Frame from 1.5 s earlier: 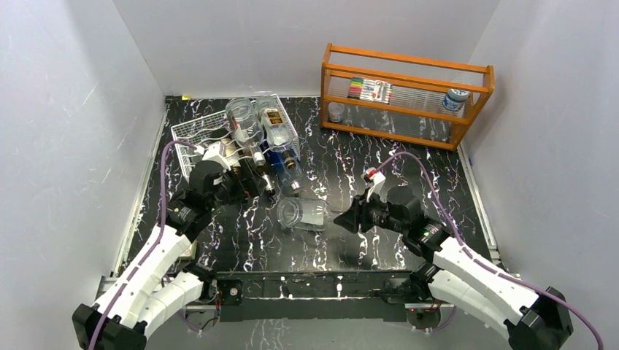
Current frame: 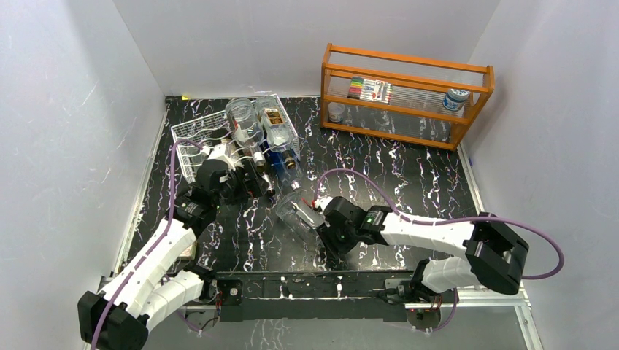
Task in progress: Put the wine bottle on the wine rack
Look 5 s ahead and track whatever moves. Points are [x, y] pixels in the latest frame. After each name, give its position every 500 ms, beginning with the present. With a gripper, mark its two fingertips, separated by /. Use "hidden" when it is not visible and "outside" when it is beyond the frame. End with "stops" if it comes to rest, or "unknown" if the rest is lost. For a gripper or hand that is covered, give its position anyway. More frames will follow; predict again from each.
clear glass wine bottle: [300, 216] [301, 213] [301, 211] [305, 209] [321, 214] [326, 213] [314, 199] [273, 165] [229, 137] [217, 132] [216, 133]
robot's left gripper: [242, 191]/[267, 183] [240, 192]/[265, 185] [238, 193]/[264, 186] [237, 193]/[263, 186] [236, 192]/[263, 185] [226, 183]/[254, 176] [197, 173]/[228, 164] [164, 171]/[198, 161] [145, 186]/[181, 175] [146, 191]/[182, 180] [148, 192]/[184, 180]
robot's right gripper: [328, 255]/[337, 247] [321, 248]/[334, 238] [317, 240]/[328, 232] [326, 238]/[334, 232] [341, 247]/[349, 240] [341, 241]/[349, 234] [328, 225]/[336, 218] [277, 192]/[286, 185] [229, 168]/[239, 164] [224, 166]/[234, 163] [224, 167]/[234, 165]

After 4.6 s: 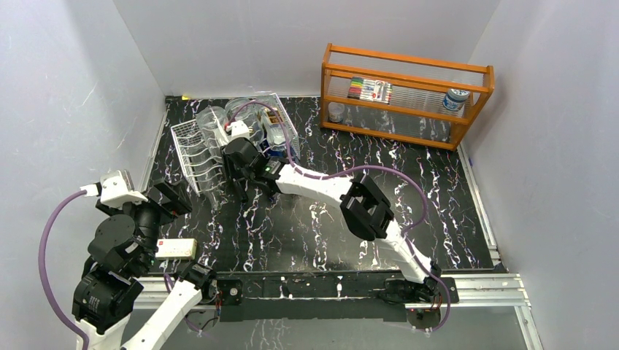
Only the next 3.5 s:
robot's left gripper: [146, 191]/[182, 179] [148, 192]/[184, 180] [149, 192]/[184, 180] [149, 192]/[185, 181] [157, 191]/[192, 180] [201, 189]/[232, 189] [183, 169]/[218, 170] [151, 160]/[190, 160]
robot's right gripper: [224, 166]/[234, 163] [224, 167]/[234, 164] [218, 154]/[233, 152] [214, 156]/[234, 153] [227, 138]/[252, 132] [304, 163]/[333, 157] [388, 148]/[419, 151] [405, 148]/[437, 152]

